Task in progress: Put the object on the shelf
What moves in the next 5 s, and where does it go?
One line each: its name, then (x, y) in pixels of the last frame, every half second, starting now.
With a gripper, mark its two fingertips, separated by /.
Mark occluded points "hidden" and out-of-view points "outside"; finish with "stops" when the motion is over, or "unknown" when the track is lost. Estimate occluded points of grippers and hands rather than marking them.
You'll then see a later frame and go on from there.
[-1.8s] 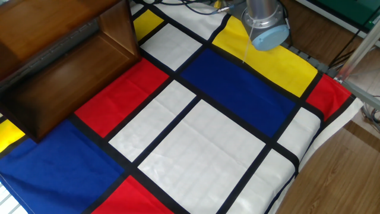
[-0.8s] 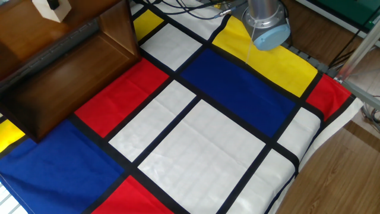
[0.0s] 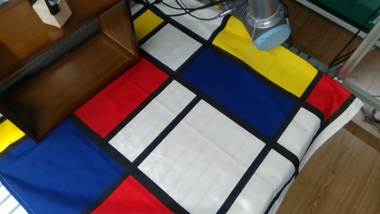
light wooden block: (52, 12) (52, 11) (53, 9) (53, 7) (53, 6) (56, 4) (58, 3) stops
gripper: (47, 7)/(47, 7) (49, 7)/(49, 7) (50, 6)/(49, 5) (52, 3)/(46, 1) (54, 1)/outside outside outside outside stops

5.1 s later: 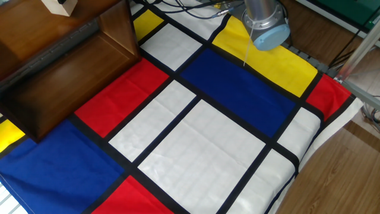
gripper: outside outside outside outside outside (92, 2)/outside (101, 5)/outside (106, 9)/(95, 2) (111, 12)/(107, 8) (117, 17)/(116, 17) (118, 27)/(116, 26)

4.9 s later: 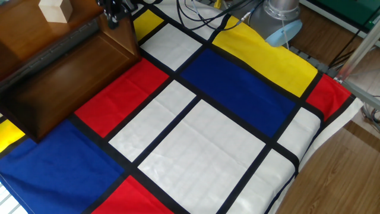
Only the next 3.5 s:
gripper: (117, 25)/(116, 24) (116, 28)/(116, 28) (120, 30)/(119, 30) (130, 32)/(130, 32) (143, 43)/(143, 43) (152, 60)/(151, 59) (148, 65)/(147, 64) (143, 63)/(143, 63)

